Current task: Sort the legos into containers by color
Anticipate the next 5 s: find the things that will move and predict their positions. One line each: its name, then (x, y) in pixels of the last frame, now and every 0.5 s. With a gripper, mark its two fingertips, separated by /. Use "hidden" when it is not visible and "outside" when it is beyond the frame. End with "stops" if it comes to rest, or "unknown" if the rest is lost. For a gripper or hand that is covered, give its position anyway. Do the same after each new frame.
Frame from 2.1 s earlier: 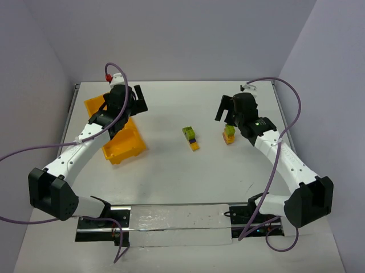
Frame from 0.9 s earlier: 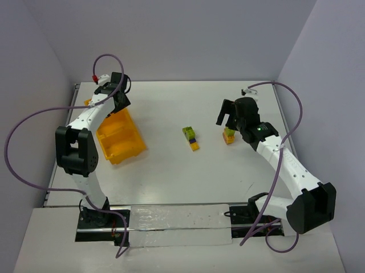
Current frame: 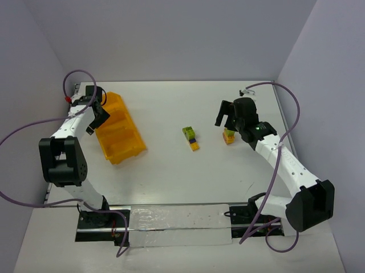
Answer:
yellow three-compartment tray: (115, 127) (116, 124) (127, 122) (146, 123) (152, 123) (152, 123) (152, 123) (150, 121) (145, 115) (148, 112) (149, 113)
robot's left gripper: (91, 132)/(102, 122) (95, 133)/(100, 129) (105, 124)/(105, 124) (134, 118)/(135, 118) (128, 103)/(139, 105) (142, 103)/(153, 94) (151, 116)/(161, 103) (156, 112)/(157, 112) (152, 110)/(155, 109) (151, 105)/(166, 100) (161, 97)/(176, 93)
robot's right gripper: (218, 119)/(237, 123) (218, 119)/(237, 124) (218, 120)/(237, 124) (218, 120)/(237, 125) (218, 121)/(237, 126) (217, 121)/(236, 126) (218, 122)/(238, 127) (218, 123)/(238, 128) (218, 124)/(237, 129) (217, 125)/(237, 129) (213, 125)/(232, 129)

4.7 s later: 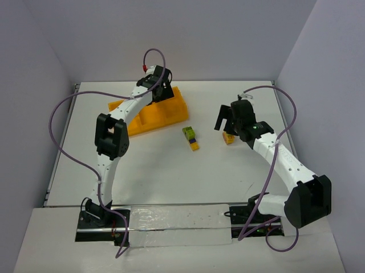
rounded green lego: (189, 132) (189, 132) (189, 132) (189, 132) (190, 132) (186, 120) (184, 109) (188, 106) (189, 105) (190, 107) (191, 108)
small square green lego: (190, 135) (190, 135) (190, 135) (190, 136) (190, 135) (188, 124) (187, 114) (192, 111) (192, 110) (194, 112) (195, 114)
long yellow lego: (194, 145) (194, 145) (194, 145) (193, 145) (192, 145) (190, 134) (190, 125) (195, 123) (196, 123) (196, 124) (198, 126)
flat purple lego: (192, 139) (192, 139) (192, 139) (191, 139) (191, 138) (189, 126) (190, 115) (195, 112) (196, 112) (197, 114) (198, 115)
long green lego: (188, 133) (188, 133) (188, 133) (188, 133) hidden hidden (196, 109) (203, 105) (204, 105) (205, 106) (206, 108)
robot's left gripper: (152, 103)/(168, 98) (171, 101)/(186, 98) (180, 127)/(194, 124) (183, 133)/(195, 130) (188, 134)/(193, 133) (174, 123)/(180, 122) (183, 114)/(185, 113) (187, 107)/(187, 107) (188, 107)/(187, 107) (189, 109)/(189, 109) (190, 110)/(190, 110)
robot's right gripper: (217, 125)/(236, 129) (215, 123)/(234, 127) (220, 119)/(239, 124) (220, 120)/(239, 125) (220, 121)/(239, 127) (217, 121)/(237, 125) (203, 120)/(216, 120) (198, 119)/(206, 120) (197, 116)/(201, 117) (195, 114)/(198, 115) (194, 113)/(195, 114)

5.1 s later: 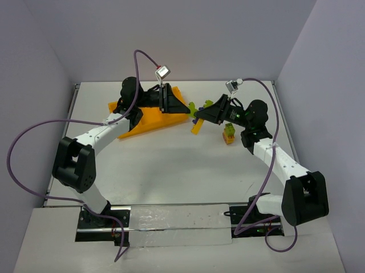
rounded green lego: (192, 109) (190, 110) (174, 89) (166, 104) (169, 113) (168, 114) hidden hidden hidden hidden hidden
small square green lego: (195, 114) (196, 117) (213, 120) (220, 123) (221, 124) (212, 123) (205, 118) (205, 112) stops
long yellow lego: (198, 126) (200, 129) (216, 131) (222, 135) (223, 136) (216, 135) (209, 130) (209, 125) stops
flat purple lego: (198, 115) (200, 119) (216, 122) (222, 127) (223, 128) (215, 126) (209, 121) (208, 116) stops
long green lego: (206, 108) (208, 111) (223, 115) (229, 120) (230, 121) (222, 118) (217, 113) (217, 108) stops
robot's left gripper: (190, 111)/(190, 110) (189, 112)/(189, 111) (172, 91)/(176, 89) (164, 106)/(168, 104) (161, 106)/(174, 103) (180, 107)/(192, 106) (189, 122)/(194, 122) (202, 127)/(202, 128) (206, 129)/(206, 128) stops
robot's right gripper: (194, 113)/(195, 113) (197, 115)/(198, 116) (214, 119)/(219, 121) (221, 123)/(227, 126) (221, 124)/(227, 127) (212, 126)/(217, 128) (205, 116)/(208, 117) (205, 111)/(207, 112) (204, 110)/(206, 112) (204, 110)/(205, 111) (202, 112)/(209, 116)

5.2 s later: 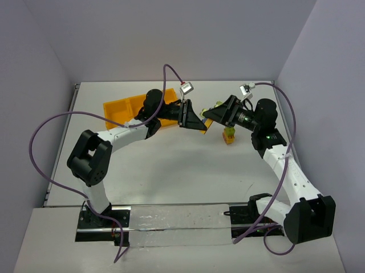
small square green lego: (204, 113) (204, 113) (204, 113) (203, 117) (201, 120) (201, 122) (197, 119) (180, 110) (165, 101) hidden hidden
long yellow lego: (207, 126) (207, 126) (206, 126) (206, 130) (206, 133) (205, 134) (206, 134) (209, 133) (217, 129) stops
flat purple lego: (207, 115) (207, 115) (207, 115) (206, 119) (205, 122) (204, 124) (205, 124) (209, 123) (218, 119) stops
long green lego: (217, 109) (217, 109) (216, 109) (215, 112) (214, 114) (212, 115) (213, 116) (216, 115) (225, 112) stops
robot's left gripper: (207, 128)/(207, 128) (207, 128)/(207, 128) (207, 128)/(207, 128) (195, 115)/(198, 117) (196, 117)/(197, 118) (201, 122)/(201, 123) (200, 122)/(200, 122) (184, 115)/(185, 115) (161, 100)/(166, 99) (156, 107)/(167, 105) (168, 103)/(180, 103)
robot's right gripper: (204, 112)/(210, 116) (206, 113)/(209, 115) (207, 113)/(209, 115) (207, 116)/(209, 117) (205, 121)/(206, 121) (204, 121)/(206, 121) (204, 121)/(206, 121) (206, 121)/(208, 121) (218, 116)/(223, 119) (220, 119)/(225, 121) (219, 119)/(224, 122)

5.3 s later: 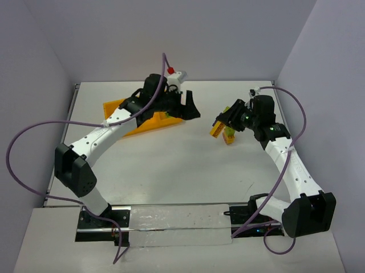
long yellow lego: (217, 129) (218, 127) (219, 125) (220, 125) (221, 125) (224, 131) hidden hidden (140, 108) stops
flat purple lego: (218, 120) (219, 117) (220, 117) (220, 116) (221, 116) (222, 111) (232, 113) (237, 117) (223, 117) (209, 127) (197, 138)
long green lego: (225, 114) (227, 112) (227, 111) (227, 110) (228, 109) (230, 104) (239, 105) (243, 107) (228, 108) (213, 117) (199, 126)
robot's left gripper: (186, 111)/(199, 115) (204, 130)/(216, 136) (209, 129)/(220, 134) (216, 130)/(218, 132) (217, 131)/(220, 132) (220, 138)/(222, 139) (171, 120)/(174, 120) (145, 117)/(149, 116) (144, 112)/(158, 108) (177, 105)/(185, 106) (192, 114)/(193, 117)
robot's right gripper: (218, 118)/(223, 121) (220, 114)/(225, 119) (219, 115)/(224, 119) (218, 114)/(223, 119) (221, 113)/(225, 118) (221, 106)/(226, 111) (237, 104)/(242, 109) (235, 112)/(241, 116) (225, 114)/(230, 117) (198, 130)/(200, 129) (194, 136)/(196, 134)

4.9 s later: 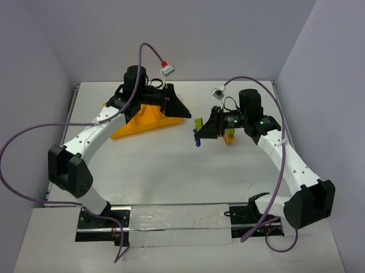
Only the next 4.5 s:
flat purple lego: (197, 138) (196, 139) (195, 140) (195, 139) (191, 127) (190, 119) (189, 118) (190, 120) (201, 124) (213, 123)
long green lego: (199, 126) (198, 127) (198, 127) (198, 127) (193, 117) (191, 109) (190, 109) (189, 108) (176, 100) (162, 98)
robot's left gripper: (190, 112)/(191, 115) (197, 121)/(198, 123) (199, 124)/(199, 126) (199, 123)/(199, 124) (190, 110)/(191, 109) (189, 104)/(189, 103) (188, 104)/(188, 103) (188, 105)/(188, 104) (170, 91)/(173, 90) (158, 96)/(163, 94)
robot's right gripper: (195, 136)/(196, 134) (194, 137)/(195, 135) (193, 138)/(195, 136) (192, 138)/(196, 134) (191, 135)/(197, 132) (188, 127)/(191, 126) (187, 123)/(188, 123) (186, 125)/(189, 124) (198, 133)/(204, 132) (210, 128)/(217, 128)

